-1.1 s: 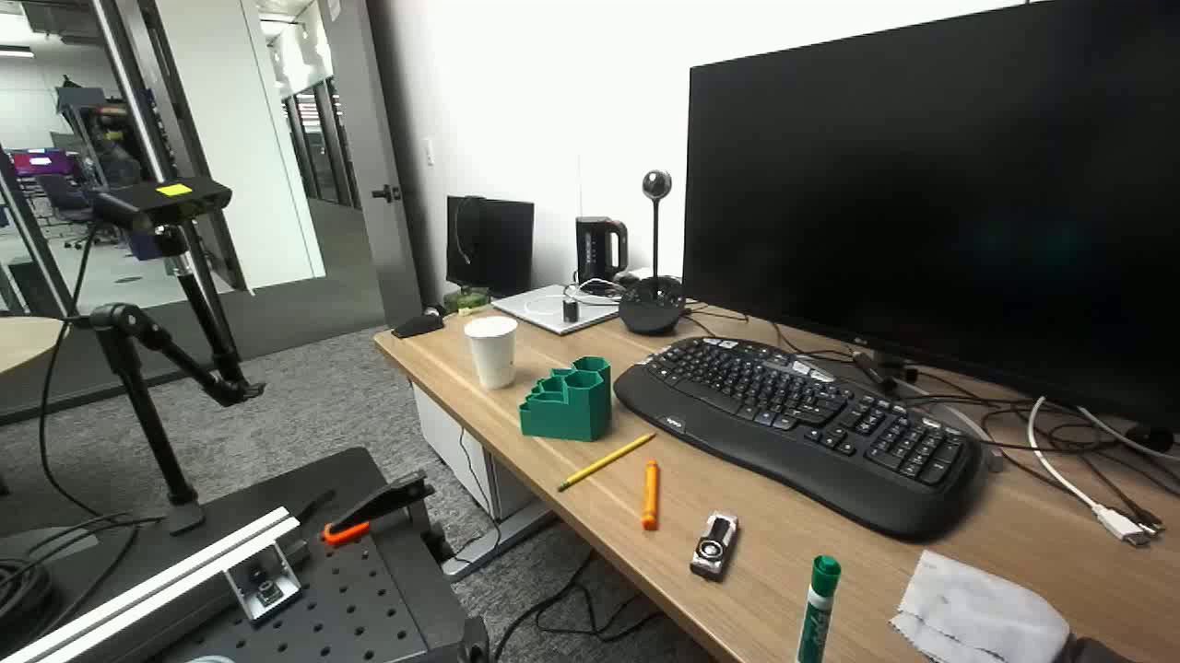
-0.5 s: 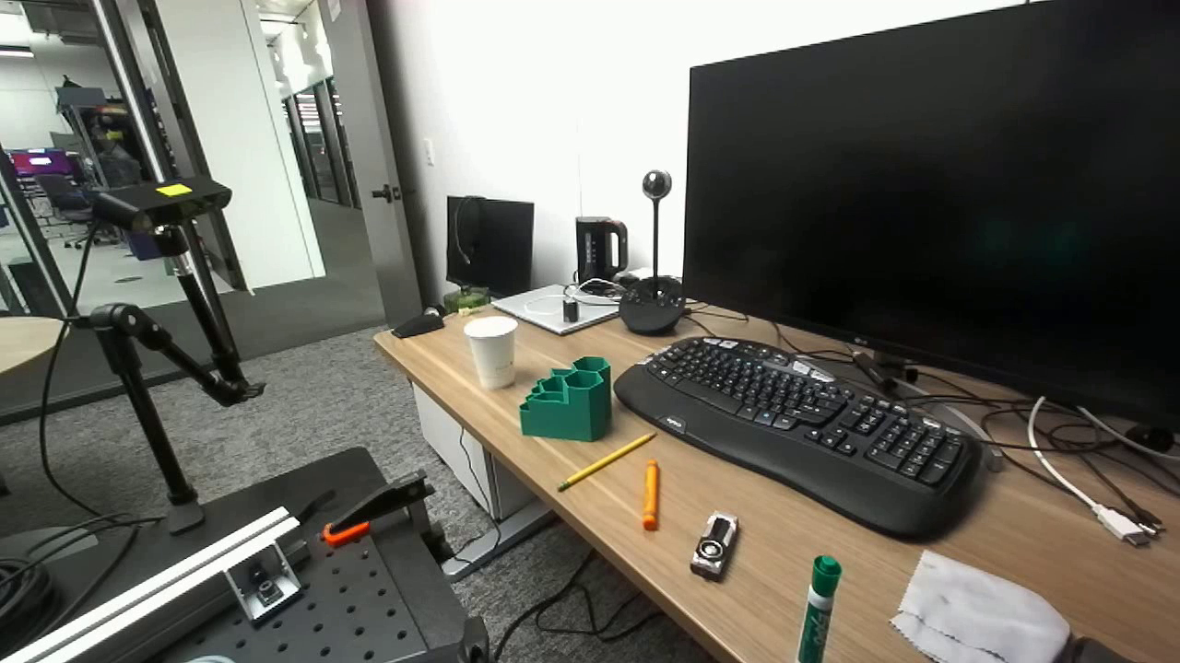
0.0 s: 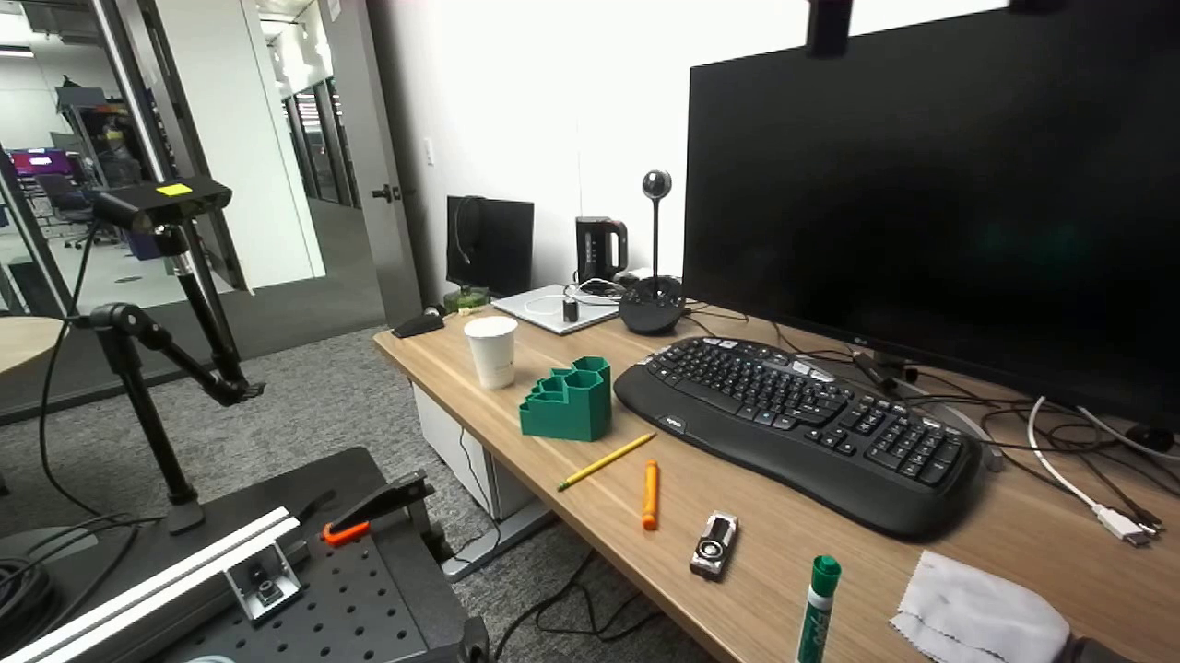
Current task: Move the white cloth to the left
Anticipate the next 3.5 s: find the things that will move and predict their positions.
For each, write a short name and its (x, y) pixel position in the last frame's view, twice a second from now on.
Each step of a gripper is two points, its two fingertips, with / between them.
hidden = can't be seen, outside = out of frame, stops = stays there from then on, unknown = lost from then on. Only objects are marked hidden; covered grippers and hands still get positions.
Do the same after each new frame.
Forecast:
white cloth: (975, 615) (975, 615) (975, 615) (975, 615) (975, 615) (975, 615) (911, 589) (842, 560)
gripper: (1043, 10)/(837, 58) (1068, 359)/(910, 323) (992, 498)/(882, 441) (991, 579)/(889, 510) (995, 612)/(897, 542) (992, 637)/(895, 565) (952, 627)/(859, 558) (861, 597)/(785, 540)

